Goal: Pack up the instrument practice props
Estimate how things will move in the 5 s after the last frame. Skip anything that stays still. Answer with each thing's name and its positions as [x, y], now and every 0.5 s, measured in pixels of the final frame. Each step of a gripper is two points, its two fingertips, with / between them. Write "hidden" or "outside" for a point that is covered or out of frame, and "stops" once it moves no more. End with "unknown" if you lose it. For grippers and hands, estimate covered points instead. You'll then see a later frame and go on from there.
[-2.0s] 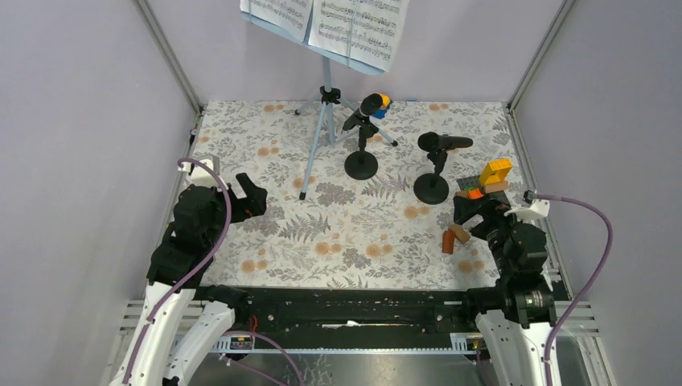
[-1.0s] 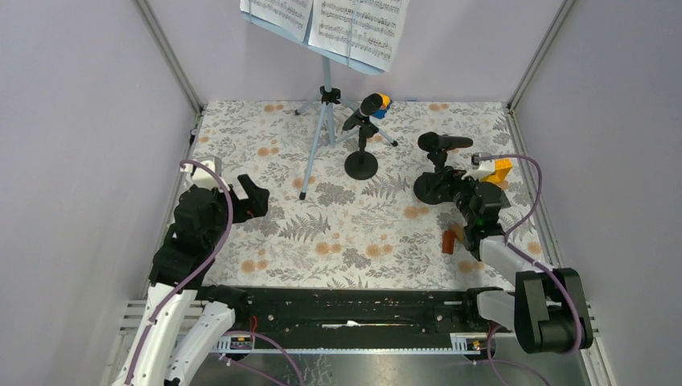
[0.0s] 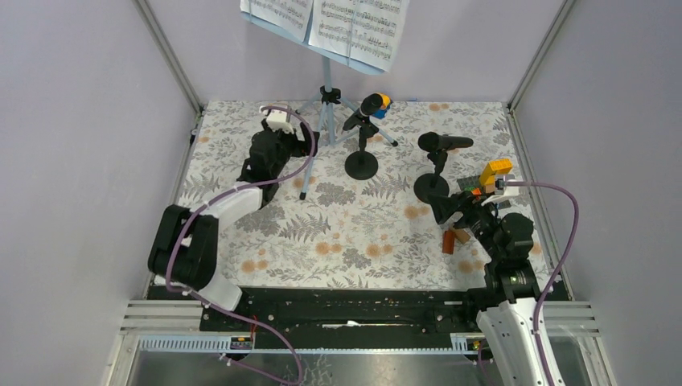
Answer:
light blue music stand: [326, 85] [326, 85] [331, 82] [321, 87] [281, 94] [254, 104] [257, 119] [284, 129] [324, 126] [341, 117] [353, 108]
sheet music page: [279, 16] [279, 16] [285, 14] [273, 18] [224, 29] [187, 42] [184, 61] [209, 72] [254, 65] [276, 52] [296, 42]
sheet music page: [358, 30] [358, 30] [363, 27] [355, 31] [323, 33] [301, 40] [311, 60] [344, 74] [385, 70] [401, 59] [414, 48]
robot's left gripper: [294, 129]/[318, 132] [320, 105]/[338, 111] [332, 100]/[339, 102] [324, 109]/[327, 110] [290, 122]/[293, 122] [276, 145]/[279, 144] [281, 177]/[285, 177] [301, 197]/[305, 197] [327, 183]/[330, 183] [339, 166]/[343, 167] [351, 143]/[354, 143]
robot's right gripper: [429, 195]/[451, 195] [429, 202]/[452, 200] [428, 201]/[448, 200] [428, 203]/[446, 202] [428, 205]/[446, 204] [428, 206]/[446, 205] [430, 206]/[449, 205] [432, 207]/[451, 205] stops

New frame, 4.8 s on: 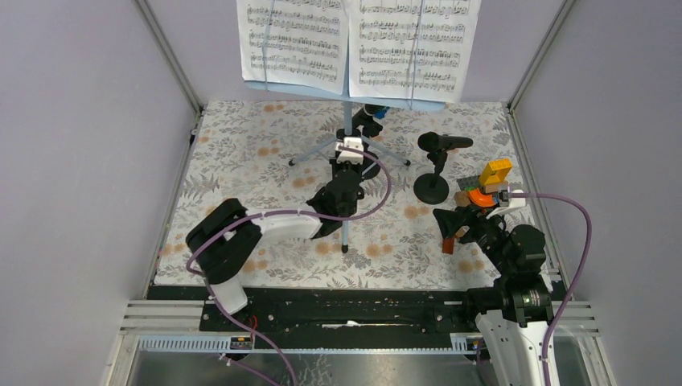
robot's left gripper: [347, 152]/[350, 152] [351, 139]/[358, 139] [327, 166]/[357, 170] [320, 185]/[350, 191] [301, 170]/[334, 179] [288, 132]/[324, 143] [273, 88]/[315, 99] [296, 104]/[335, 118] [269, 99]/[311, 106] [242, 53]/[283, 51] [261, 45]/[292, 44]
robot's right gripper: [435, 209]/[456, 207] [435, 209]/[458, 207] [437, 205]/[463, 204] [447, 198]/[475, 199] [442, 196]/[469, 199] [436, 172]/[457, 166] [429, 129]/[445, 124] [369, 133]/[377, 114] [351, 84]/[367, 73] [348, 66]/[362, 63] [343, 61]/[358, 61]

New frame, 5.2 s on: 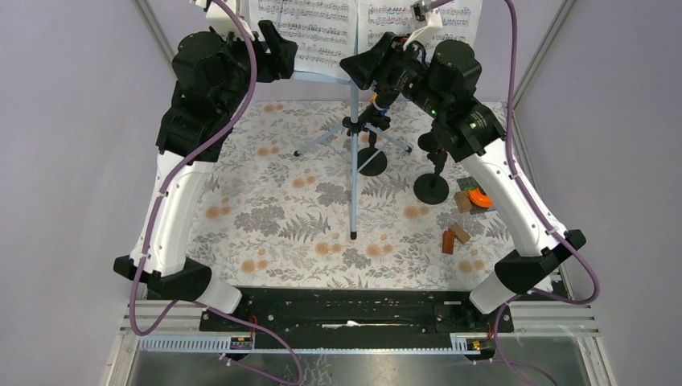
robot's left gripper: [266, 43]/[294, 42] [282, 55]/[307, 56] [285, 55]/[309, 56] [286, 56]/[310, 57] [286, 55]/[310, 57] [286, 55]/[310, 56] [286, 55]/[309, 56] [280, 52]/[312, 54] [273, 19]/[294, 20] [286, 22]/[287, 22] [283, 27]/[284, 27]
robot's right gripper: [341, 62]/[356, 61] [338, 59]/[353, 59] [336, 58]/[351, 57] [342, 60]/[358, 59] [336, 59]/[352, 59] [324, 46]/[340, 46] [319, 15]/[333, 14] [324, 12]/[324, 12] [323, 16]/[323, 16] [326, 16]/[326, 16] [339, 20]/[339, 20]

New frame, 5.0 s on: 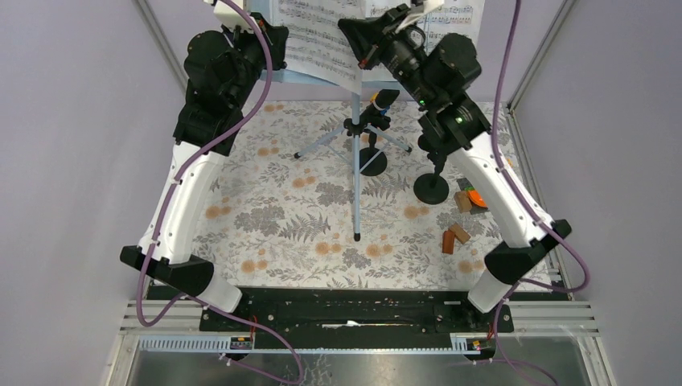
sheet music page: [317, 42] [389, 72] [358, 145] [304, 200] [258, 197] [245, 205] stops
robot's left gripper: [283, 27]/[284, 27] [266, 33]/[291, 34] [238, 84]/[275, 87] [217, 161]/[253, 160] [211, 175]/[247, 172] [210, 176]/[246, 172] [210, 177]/[247, 173] [227, 183]/[263, 181] [242, 193]/[275, 193] [264, 119]/[293, 127] [286, 57]/[312, 69]
robot's right gripper: [340, 20]/[340, 20] [406, 86]/[406, 86] [383, 164]/[383, 164] [308, 213]/[308, 213] [262, 192]/[262, 192] [267, 210]/[267, 210] [265, 208]/[278, 210] [309, 219]/[325, 216] [335, 221]/[351, 211] [354, 163]/[379, 145] [366, 112]/[396, 78]

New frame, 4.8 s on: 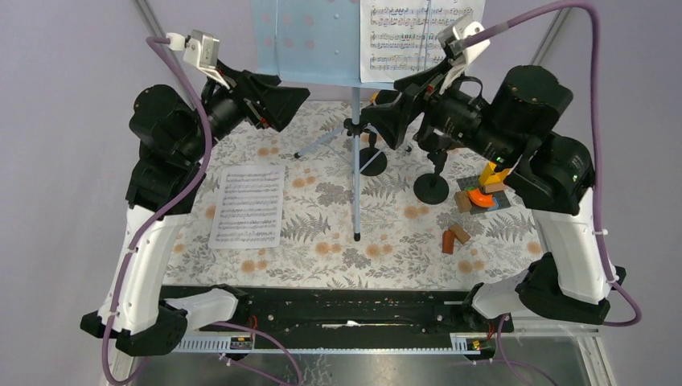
robot's left gripper: [279, 77]/[306, 87] [323, 44]/[348, 55] [353, 50]/[381, 61] [355, 31]/[385, 41] [350, 34]/[377, 45] [374, 45]/[392, 57] [384, 29]/[397, 39] [394, 30]/[394, 30] [391, 33]/[391, 33] stops
robot's right gripper: [363, 109]/[394, 83] [390, 84]/[432, 59] [438, 71]/[485, 63] [425, 79]/[470, 70] [412, 89]/[454, 79] [415, 96]/[457, 85] [411, 103]/[452, 93] [410, 88]/[453, 82] [424, 44]/[457, 43] [417, 43]/[435, 43] [415, 43]/[419, 43]

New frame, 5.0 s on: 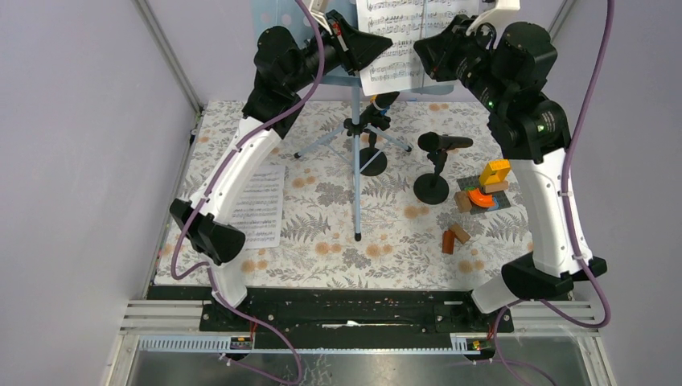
sheet music page: [416, 45] [383, 48] [300, 53] [221, 95] [221, 139] [249, 163] [257, 177] [257, 192] [253, 196] [249, 199] [249, 199]
robot's left gripper: [388, 36]/[388, 36] [376, 37]/[376, 37] [298, 50]/[298, 50] [204, 125]/[204, 125] [231, 175]/[231, 175] [247, 174]/[247, 174] [254, 184]/[254, 184] [242, 203]/[242, 203] [214, 204]/[241, 202] [207, 174]/[240, 166] [275, 169]/[297, 168]
robot's right gripper: [416, 43]/[419, 43] [415, 45]/[417, 45] [419, 46]/[421, 45] [419, 55]/[445, 50] [438, 101]/[465, 96] [429, 160]/[455, 156] [415, 173]/[440, 169] [411, 179]/[436, 174] [409, 185]/[435, 180] [411, 193]/[438, 188] [412, 208]/[438, 208]

